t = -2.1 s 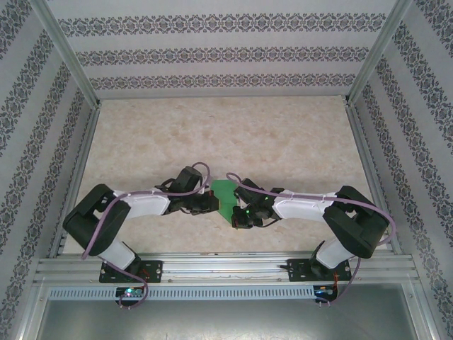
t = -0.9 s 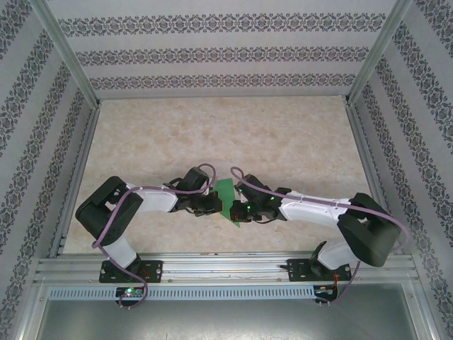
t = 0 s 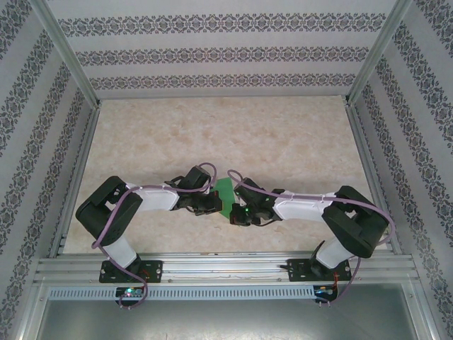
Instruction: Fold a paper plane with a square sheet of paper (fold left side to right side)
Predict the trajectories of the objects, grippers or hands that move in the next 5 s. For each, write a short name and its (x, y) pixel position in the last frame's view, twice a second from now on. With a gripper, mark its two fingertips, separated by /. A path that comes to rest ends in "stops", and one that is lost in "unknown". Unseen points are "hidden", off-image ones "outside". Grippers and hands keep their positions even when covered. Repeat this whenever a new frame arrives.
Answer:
robot's left gripper: (221, 209)/(222, 209) (221, 209)/(222, 209) (222, 206)/(224, 206) (202, 181)/(212, 179) (178, 197)/(195, 192) (185, 202)/(200, 195) (188, 201)/(202, 193) (201, 194)/(210, 188) (209, 192)/(216, 186) (215, 187)/(219, 184) (218, 183)/(221, 180)
robot's right gripper: (232, 221)/(233, 221) (239, 226)/(239, 226) (247, 208)/(254, 209) (261, 188)/(281, 190) (253, 198)/(267, 199) (228, 202)/(237, 200) (230, 200)/(230, 200) (234, 199)/(234, 199) (234, 198)/(234, 198) (238, 194)/(246, 192) (233, 214)/(243, 208)

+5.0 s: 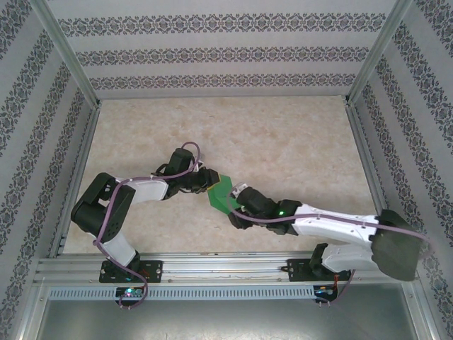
robot's left gripper: (218, 183)/(221, 180) (220, 180)/(223, 178) (220, 180)/(223, 177) (220, 180)/(223, 177) (208, 179)/(216, 173) (190, 184)/(198, 179) (192, 197)/(200, 192) (204, 203)/(212, 199) (211, 201)/(218, 198) (215, 199)/(222, 196) (215, 198)/(222, 195)
robot's right gripper: (233, 215)/(243, 208) (227, 213)/(236, 206) (230, 213)/(237, 208) (233, 212)/(236, 209) (235, 212)/(235, 212) (232, 213)/(232, 213) (229, 215)/(229, 215) (228, 215)/(228, 215) (227, 216)/(227, 216) (226, 215)/(226, 215) (225, 211)/(228, 211)

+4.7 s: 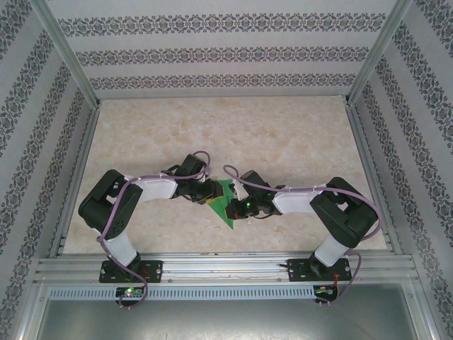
robot's left gripper: (216, 199)/(223, 196) (215, 198)/(222, 195) (215, 198)/(222, 195) (215, 198)/(222, 195) (215, 198)/(222, 195) (216, 198)/(223, 195) (215, 198)/(224, 195) (208, 193)/(219, 188) (210, 197)/(220, 191) stops
robot's right gripper: (226, 215)/(227, 215) (226, 205)/(232, 206) (225, 204)/(230, 205) (224, 205)/(226, 205) (228, 204)/(228, 204) (231, 204)/(231, 204) (229, 204)/(229, 204) (228, 206)/(230, 206) (225, 207)/(234, 205) (226, 213)/(236, 208) (227, 212)/(234, 209)

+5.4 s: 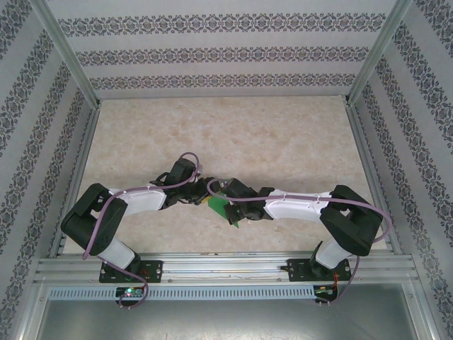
robot's left gripper: (211, 195)/(221, 189) (200, 189)/(210, 183) (200, 198)/(209, 193) (208, 201)/(216, 196) (211, 199)/(220, 195) stops
robot's right gripper: (230, 211)/(231, 211) (227, 211)/(227, 211) (226, 213)/(226, 213) (223, 215)/(223, 215) (222, 215)/(222, 215) (221, 215)/(222, 215) (219, 214)/(223, 214) (225, 203)/(231, 203) (223, 202)/(228, 203) (222, 203)/(224, 203) (226, 204)/(226, 204)

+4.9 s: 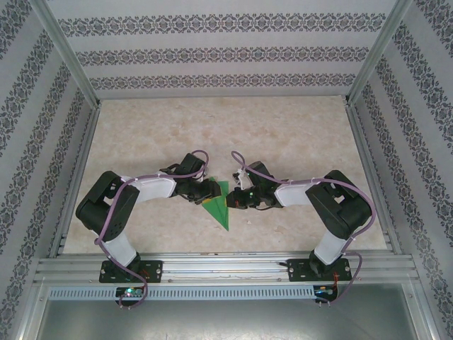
robot's right gripper: (225, 204)/(225, 204) (227, 204)/(227, 204) (227, 204)/(227, 204) (226, 205)/(227, 205) (226, 205)/(226, 205) (225, 204)/(225, 204) (225, 204)/(225, 204) (226, 198)/(230, 198) (227, 211)/(227, 211) (221, 221)/(221, 221) (222, 224)/(222, 224)

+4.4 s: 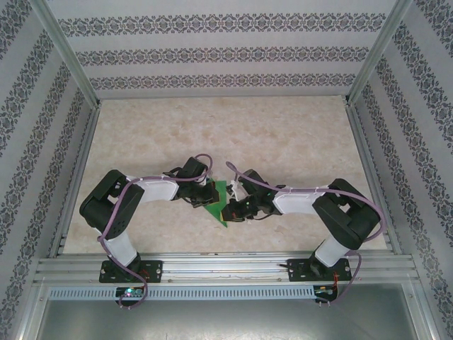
robot's right gripper: (221, 220)/(221, 220) (221, 223)/(222, 223) (222, 226)/(223, 226) (223, 227)/(223, 227) (224, 232)/(225, 232) (226, 227)/(226, 227) (221, 216)/(221, 216) stops

